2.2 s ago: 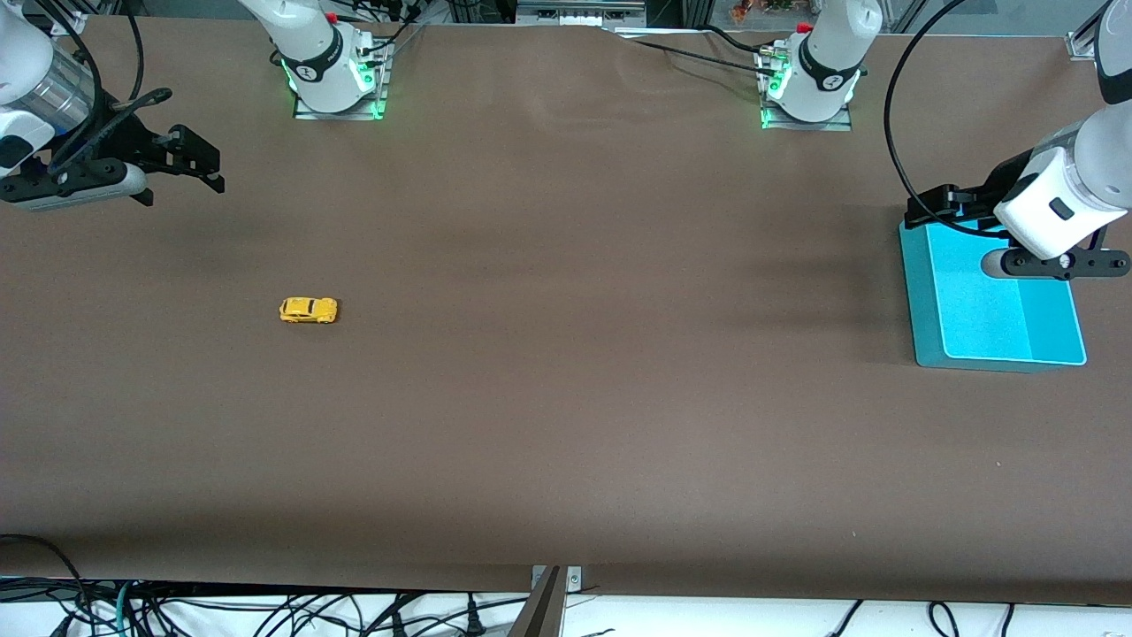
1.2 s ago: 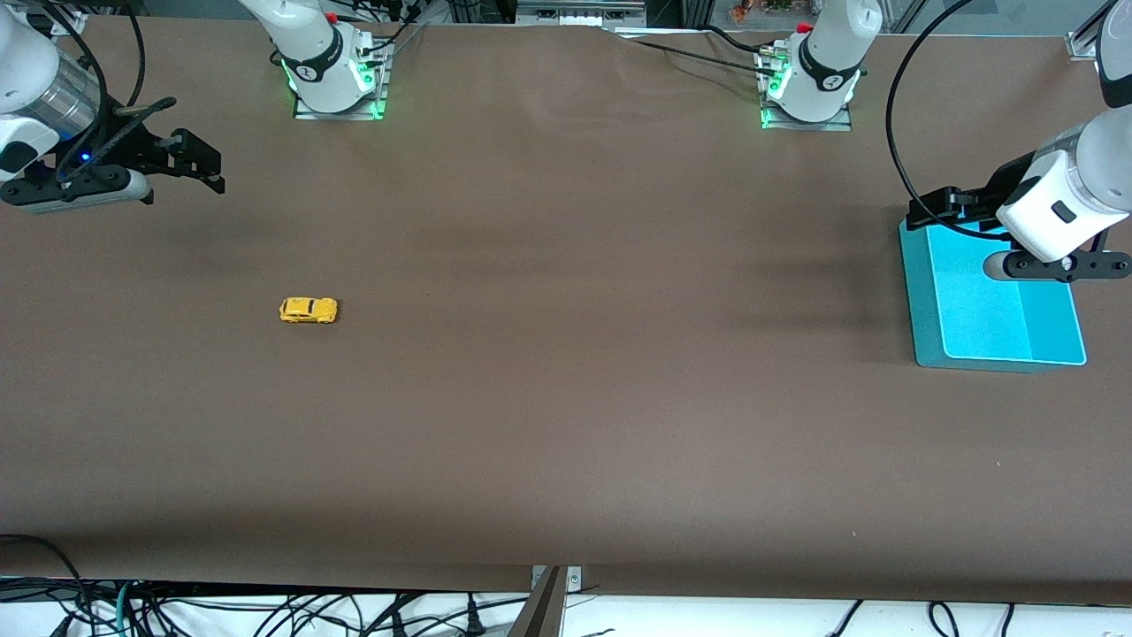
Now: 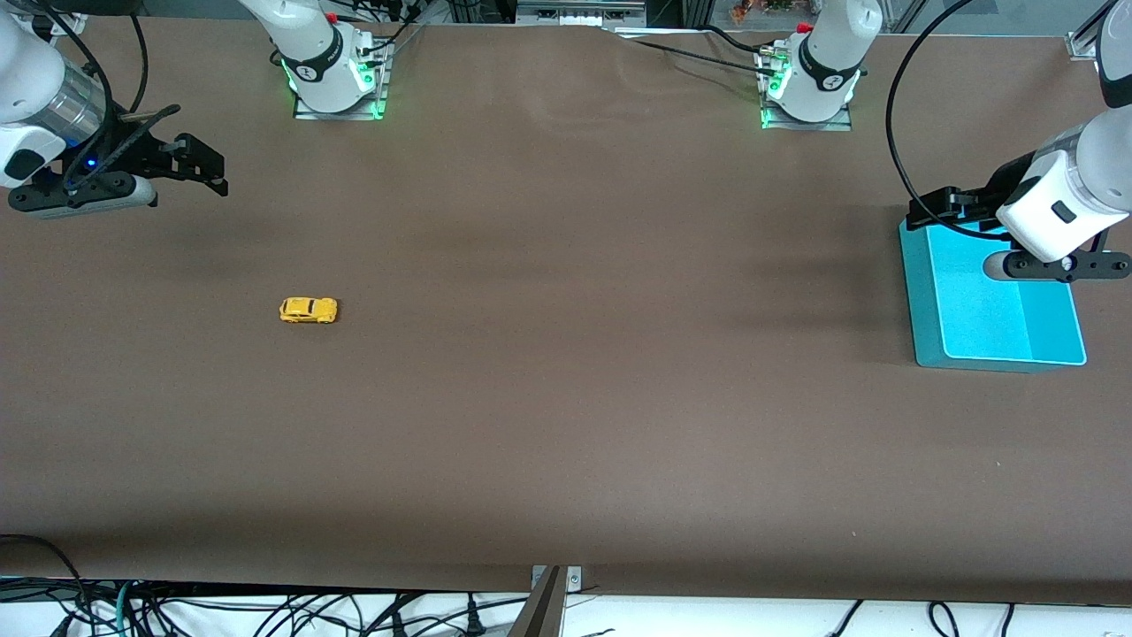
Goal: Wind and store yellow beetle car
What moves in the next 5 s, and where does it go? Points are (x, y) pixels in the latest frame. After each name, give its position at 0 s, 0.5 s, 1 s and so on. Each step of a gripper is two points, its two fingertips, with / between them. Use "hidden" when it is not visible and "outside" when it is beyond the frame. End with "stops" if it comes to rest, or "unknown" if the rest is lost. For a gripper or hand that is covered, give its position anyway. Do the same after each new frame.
robot's left gripper: (913, 221)/(979, 222) (913, 221)/(979, 222) (913, 221)/(979, 222) (913, 221)/(979, 222) (912, 222)/(979, 222) (910, 219)/(977, 225) (909, 212)/(973, 231) (909, 207)/(965, 245) (917, 201)/(957, 255) stops
robot's right gripper: (157, 200)/(222, 190) (158, 200)/(223, 190) (159, 200)/(223, 191) (180, 222)/(241, 209) (234, 284)/(281, 255) (272, 308)/(297, 267) (290, 320)/(304, 278) (299, 316)/(306, 293) (321, 314)/(325, 296) (321, 315)/(324, 298) (277, 318)/(280, 300)

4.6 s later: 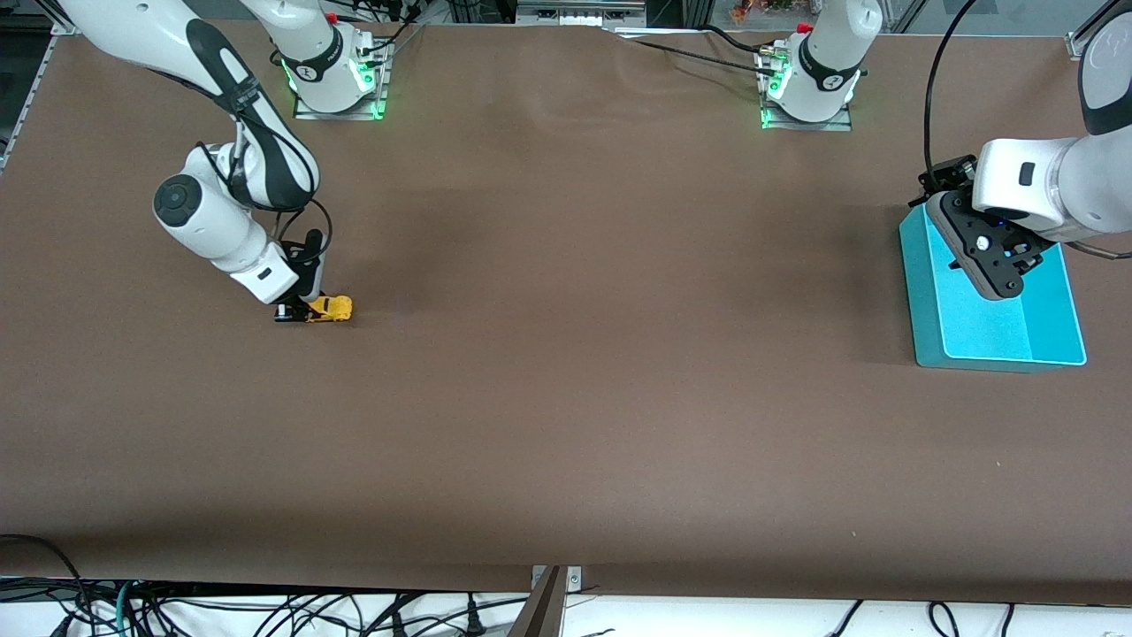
yellow beetle toy car: (324, 308) (278, 310) (227, 310) (219, 310) (233, 310) (391, 310) (646, 313) (844, 311) (875, 310) stops
robot's left gripper: (919, 204)/(956, 260) (928, 204)/(963, 262) (933, 219)/(951, 283) (936, 243)/(946, 309) (942, 249)/(943, 315) (942, 249)/(943, 315) (942, 249)/(943, 315) (946, 255)/(947, 320) (945, 281)/(951, 339) (924, 290)/(931, 343) (905, 283)/(911, 332)
robot's right gripper: (313, 316)/(317, 298) (262, 318)/(266, 300) (208, 316)/(213, 298) (207, 316)/(212, 298) (215, 330)/(221, 298) (191, 349)/(198, 302) (155, 314)/(181, 261) (135, 294)/(185, 248) (153, 261)/(215, 236) (151, 225)/(216, 212) (145, 214)/(211, 202)

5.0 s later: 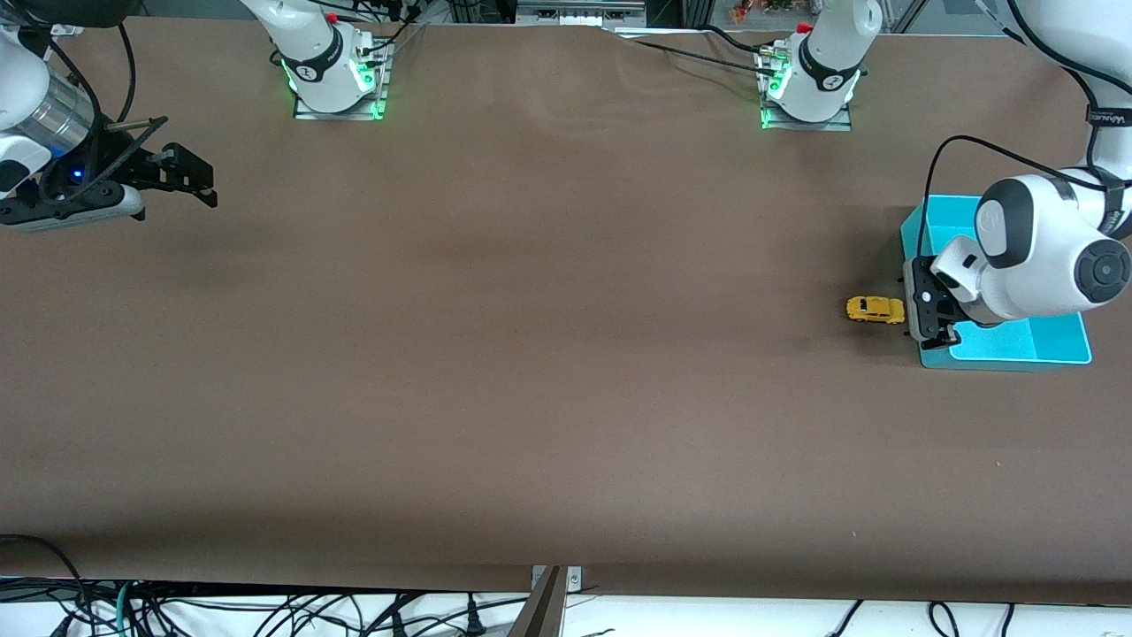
yellow beetle toy car: (875, 310) (875, 310) (875, 310) (875, 309) (874, 304) (873, 299) (897, 297) (973, 288) (989, 296) (978, 307) (973, 313)
robot's left gripper: (905, 283)/(911, 332) (889, 279)/(895, 324) (882, 279)/(889, 322) (878, 280)/(885, 322) (875, 289)/(881, 319) (871, 290)/(875, 311) (899, 288)/(903, 312) (988, 275)/(993, 299) (996, 286)/(1000, 309) (974, 300)/(977, 321) (969, 305)/(972, 328)
robot's right gripper: (145, 214)/(211, 202) (141, 216)/(208, 204) (136, 221)/(203, 209) (113, 223)/(180, 213) stops

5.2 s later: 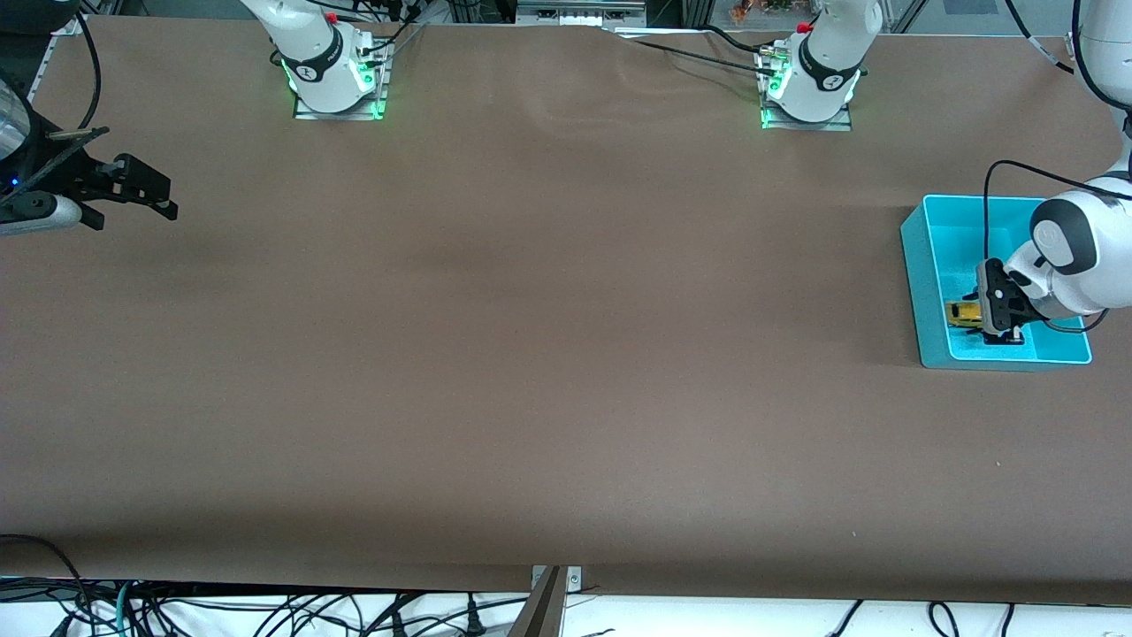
robot's left gripper: (970, 301)/(974, 331) (982, 278)/(986, 324) (985, 254)/(994, 303) (942, 251)/(965, 303) (908, 263)/(946, 313) (898, 259)/(950, 295) (887, 232)/(949, 249) (922, 231)/(984, 238) (915, 227)/(977, 235) stops

